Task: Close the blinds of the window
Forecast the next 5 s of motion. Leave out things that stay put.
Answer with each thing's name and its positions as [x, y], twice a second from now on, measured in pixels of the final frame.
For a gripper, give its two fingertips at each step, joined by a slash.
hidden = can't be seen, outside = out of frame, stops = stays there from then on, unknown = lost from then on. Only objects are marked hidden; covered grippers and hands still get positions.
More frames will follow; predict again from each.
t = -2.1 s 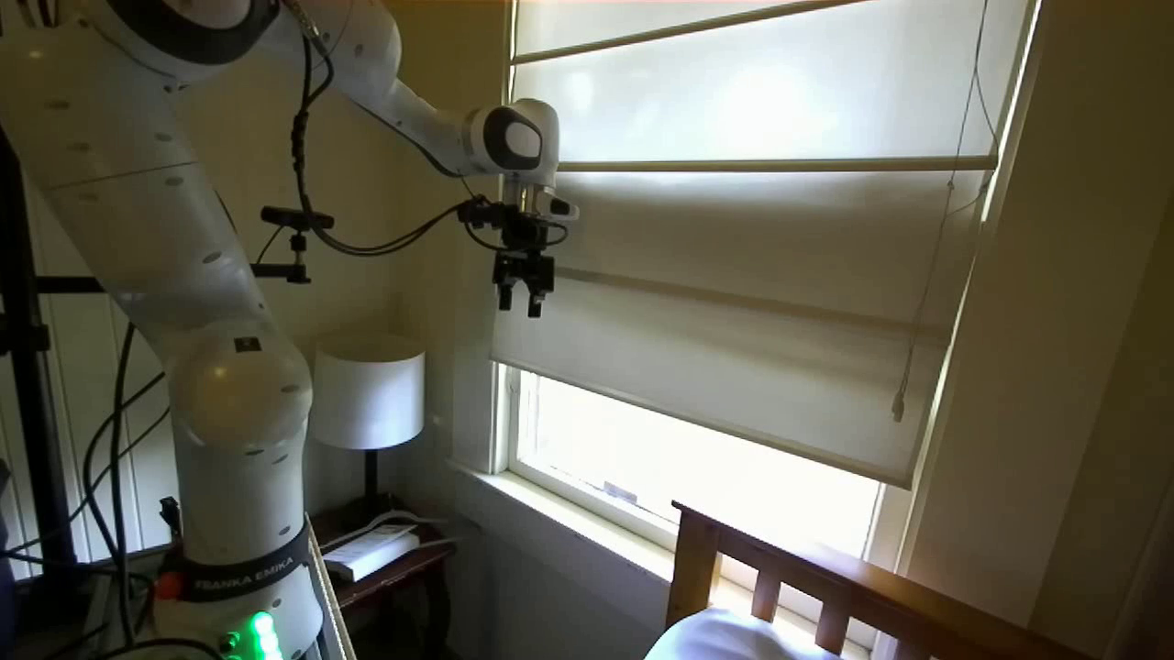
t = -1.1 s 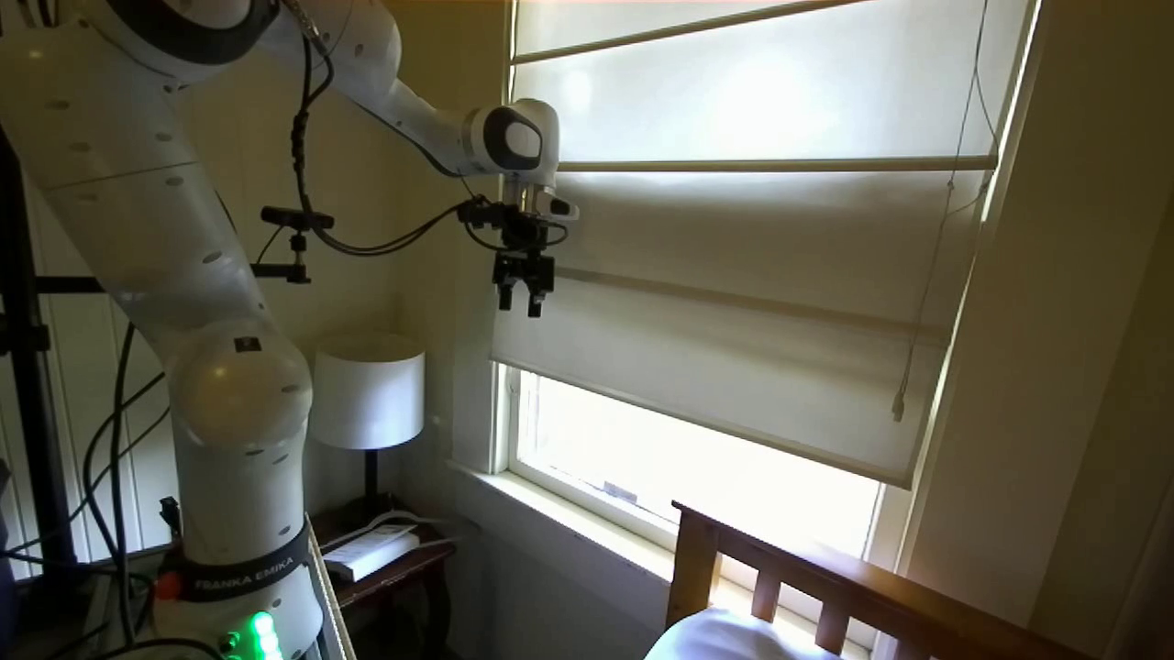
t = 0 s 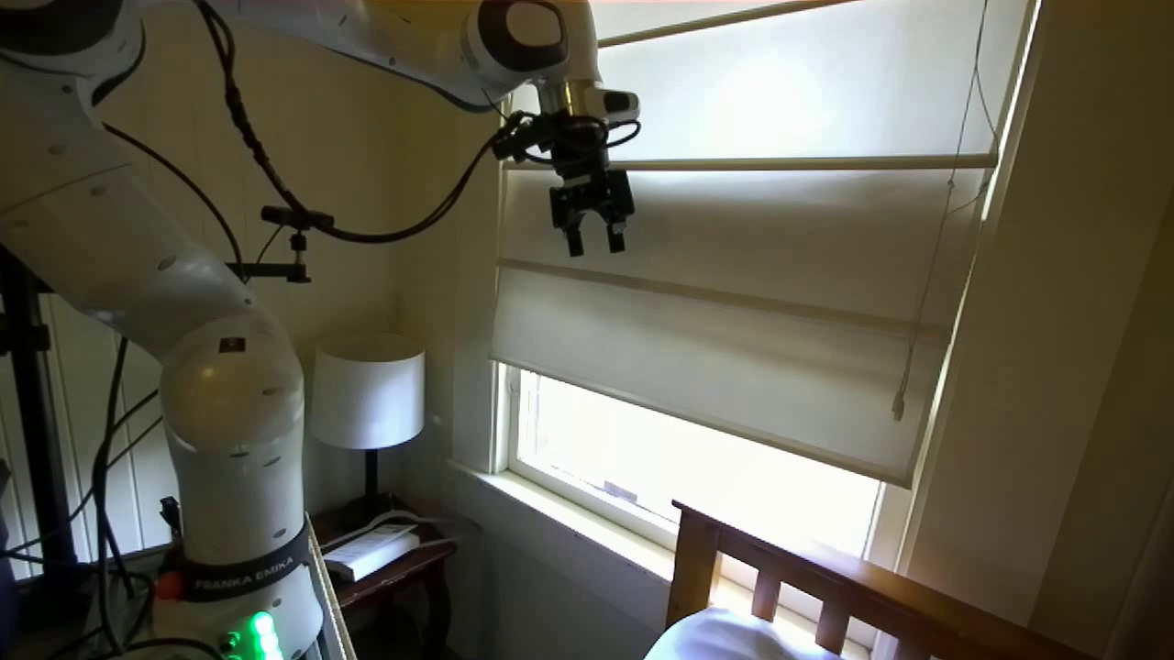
gripper: [619, 252]/[582, 256] [631, 231]/[592, 237] [729, 86]/[681, 111] outside/[805, 40] outside/[804, 36] outside/[898, 10] outside/[943, 32] [993, 23]/[914, 67] [986, 29]/[907, 65] [985, 34]/[906, 66] [1044, 14]/[961, 46]

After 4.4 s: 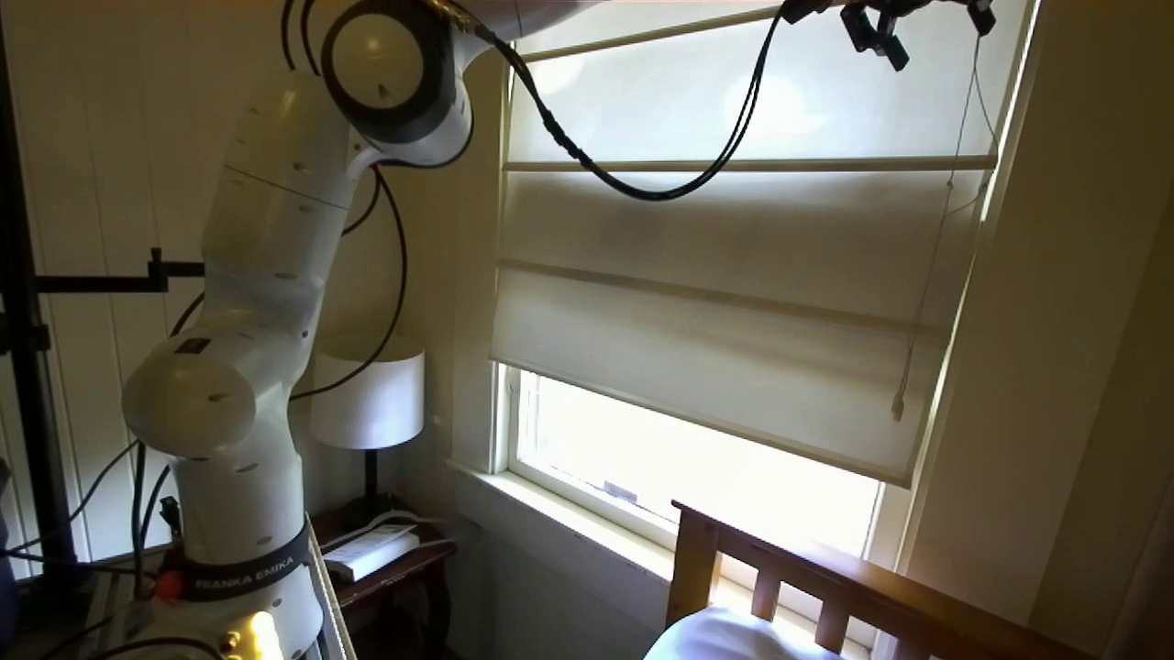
blind pull cord: [945, 209] [945, 209] [945, 209] [945, 209] [945, 209] [947, 209] [947, 209] [948, 209] [893, 199] [823, 196] [776, 206]
gripper: [991, 27]/[911, 62] [1030, 16]/[948, 47] [1056, 24]/[973, 54] [1039, 48]/[959, 81] [1014, 63]/[942, 93] [1019, 68]/[960, 92] [1009, 63]/[986, 73] [1011, 41]/[1010, 41] [933, 51]/[932, 51] outside [816, 41]/[816, 42]

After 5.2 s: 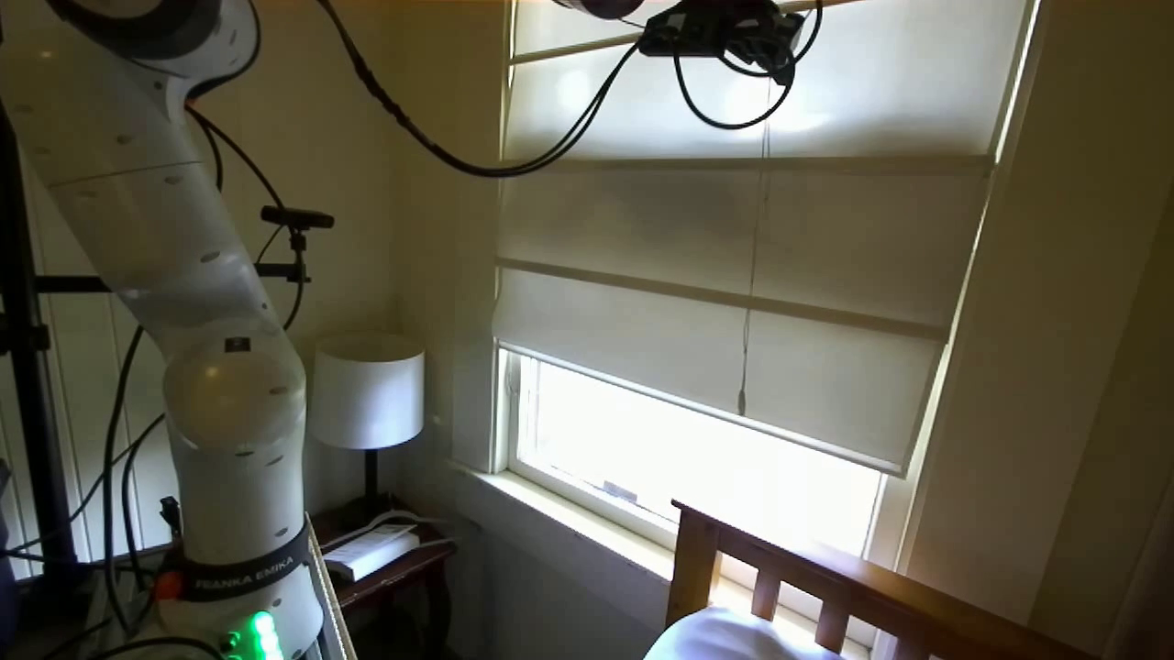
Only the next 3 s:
white roman blind: [752, 209] [752, 195] [752, 187] [752, 184] [752, 193] [752, 215] [744, 260]
blind pull cord: [761, 211] [691, 195] [676, 211] [665, 202] [653, 182] [723, 146] hidden
gripper: [790, 79]/[789, 79] [721, 107]/[720, 107] [694, 160]/[693, 159] [675, 160]/[675, 160] [690, 71]/[690, 71] outside outside

